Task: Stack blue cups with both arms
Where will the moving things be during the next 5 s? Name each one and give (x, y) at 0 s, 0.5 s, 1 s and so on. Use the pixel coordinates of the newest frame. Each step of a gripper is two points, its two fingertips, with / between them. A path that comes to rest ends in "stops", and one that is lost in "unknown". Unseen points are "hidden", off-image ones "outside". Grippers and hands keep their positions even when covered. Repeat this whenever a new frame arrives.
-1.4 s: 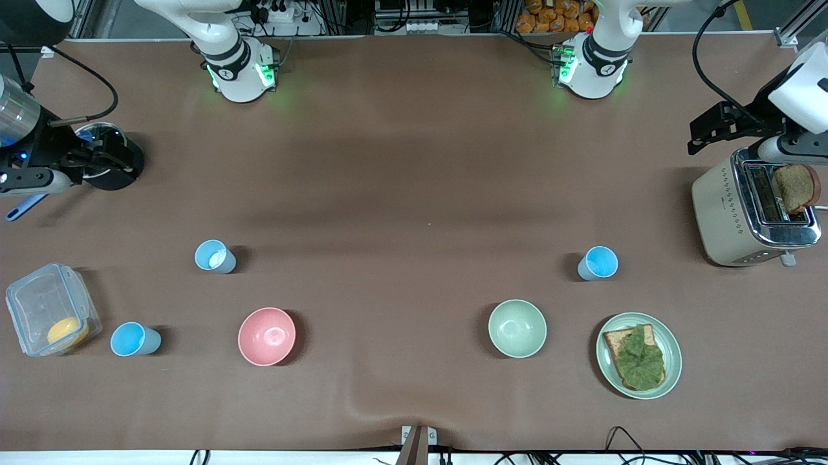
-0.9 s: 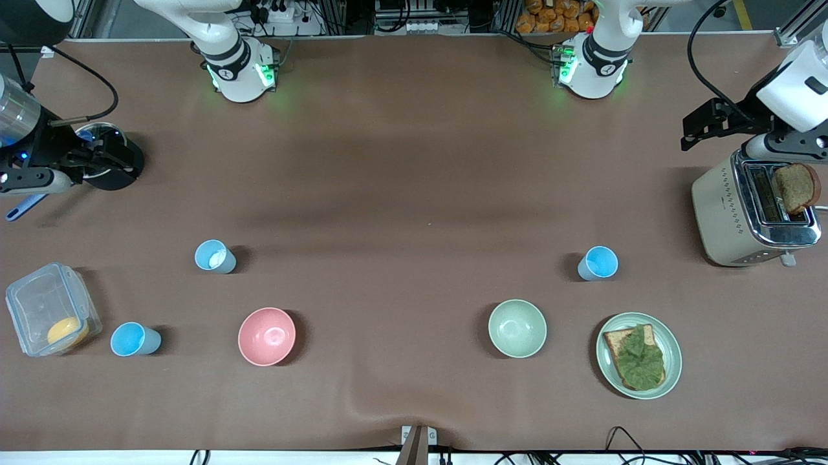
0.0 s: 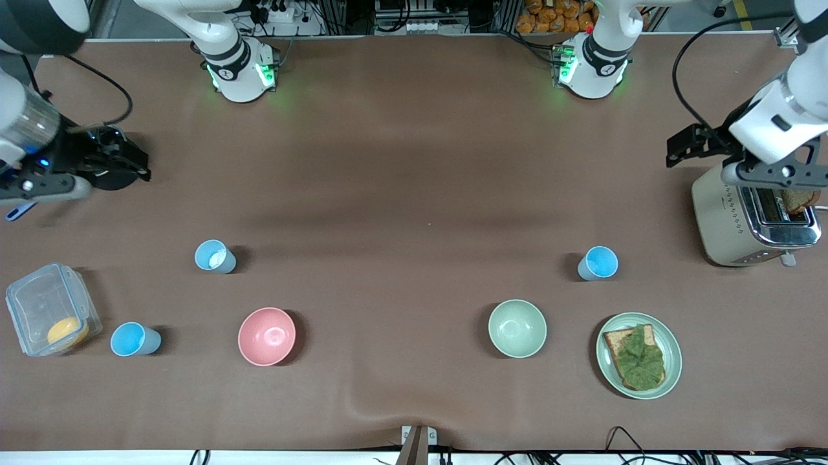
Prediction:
blue cup with pale interior: (215, 256) (215, 256) (215, 256) hidden hidden hidden hidden hidden hidden hidden (404, 223)
robot's left gripper: (669, 163)/(721, 167) (661, 195)/(710, 199) (636, 236)/(680, 240) (633, 255)/(673, 257) (621, 260)/(658, 260) (597, 266)/(632, 262) (592, 266)/(626, 263) (596, 268)/(612, 266) (603, 267)/(605, 267) (609, 271)/(610, 271) (598, 270)/(600, 270)
robot's right gripper: (98, 181)/(147, 176) (169, 214)/(211, 207) (195, 251)/(235, 245) (214, 254)/(249, 248) (228, 252)/(240, 251) (228, 255)/(230, 255) (283, 234)/(284, 234) (373, 222)/(374, 222) (409, 226)/(410, 227) (401, 225)/(420, 231) (322, 228)/(360, 234)

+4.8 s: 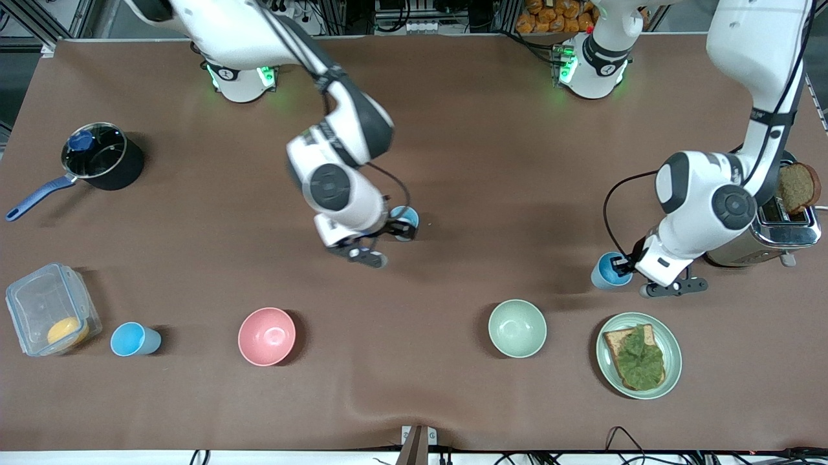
blue cup: (611, 270) (531, 247) (455, 222) (414, 210) (403, 214) stops
robot's left gripper: (619, 274)/(621, 273) (541, 252)/(542, 252) (455, 217)/(456, 217) (425, 208)/(426, 208) (415, 209)/(417, 209) (402, 214)/(429, 208) (448, 241)/(488, 229) (575, 245)/(621, 232) (659, 203)/(710, 191) (687, 162)/(742, 156) (687, 160)/(740, 155)
robot's right gripper: (370, 223)/(403, 233) (241, 243)/(282, 243) (146, 231)/(189, 223) (90, 191)/(140, 182) (74, 182)/(127, 174) (79, 174)/(131, 167) stops

